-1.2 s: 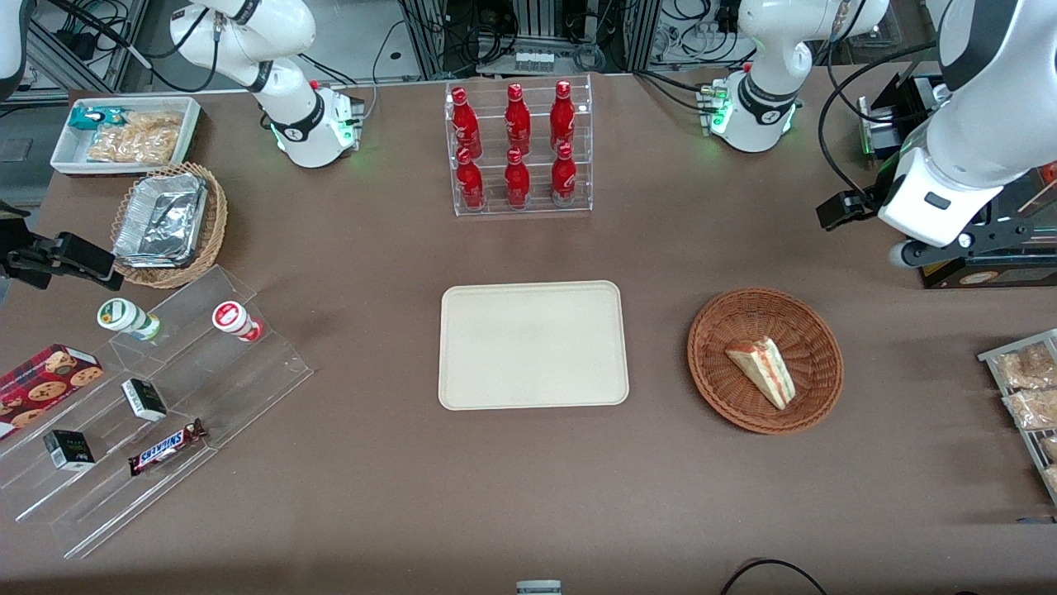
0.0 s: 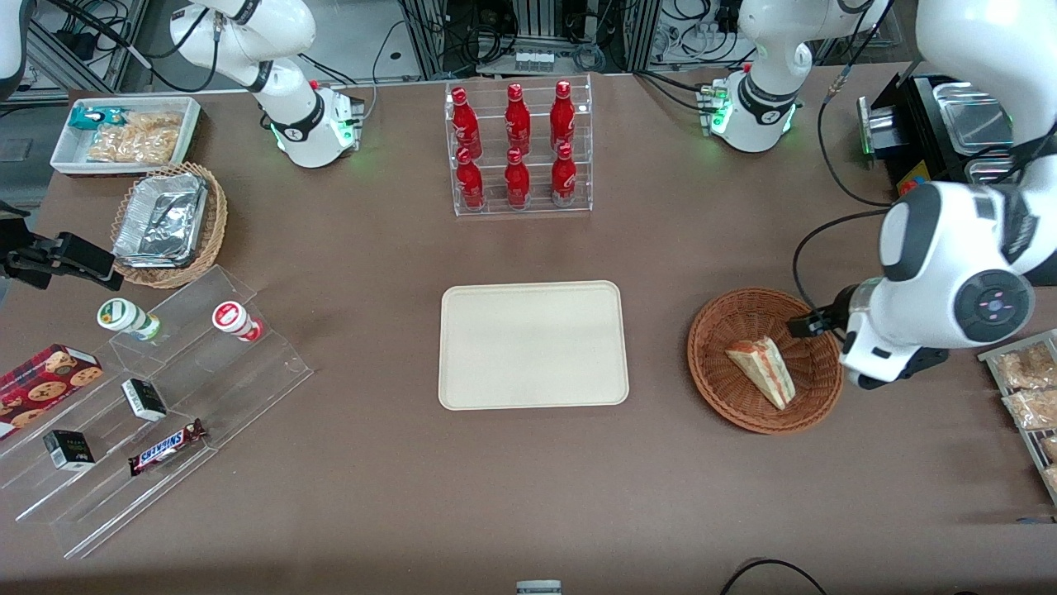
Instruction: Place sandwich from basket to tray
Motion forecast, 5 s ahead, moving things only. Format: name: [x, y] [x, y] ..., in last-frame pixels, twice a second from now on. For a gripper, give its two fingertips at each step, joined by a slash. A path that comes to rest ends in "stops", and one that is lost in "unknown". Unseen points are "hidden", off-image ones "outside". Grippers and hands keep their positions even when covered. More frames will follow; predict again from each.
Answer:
wedge sandwich: [761, 370] [761, 370] [761, 370] [727, 366] [664, 358] [602, 349] [549, 350] [537, 350] stops
gripper: [795, 323]/[844, 302] [769, 351]/[807, 323] [745, 370]/[777, 340] [751, 364]/[763, 352] [722, 357]/[728, 352] [590, 322]/[597, 320] [540, 324]/[547, 323] [531, 327]/[542, 325] [506, 340]/[547, 332] [569, 334]/[622, 318] [723, 293]/[784, 280]

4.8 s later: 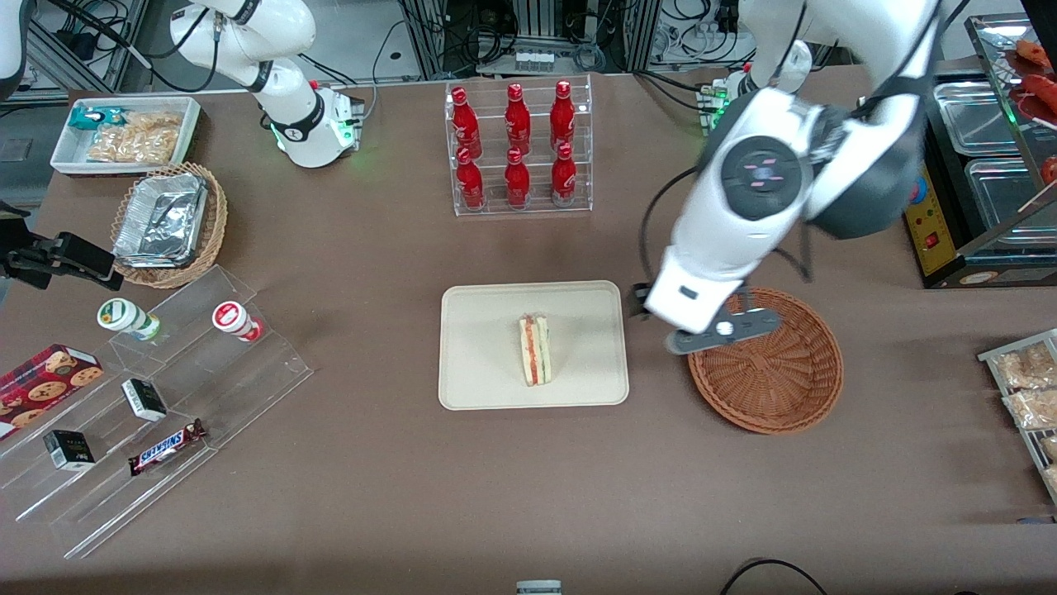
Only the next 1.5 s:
gripper: [646, 315]/[703, 300] [796, 260]/[862, 247] [836, 189]/[907, 170] [870, 185]/[943, 170]

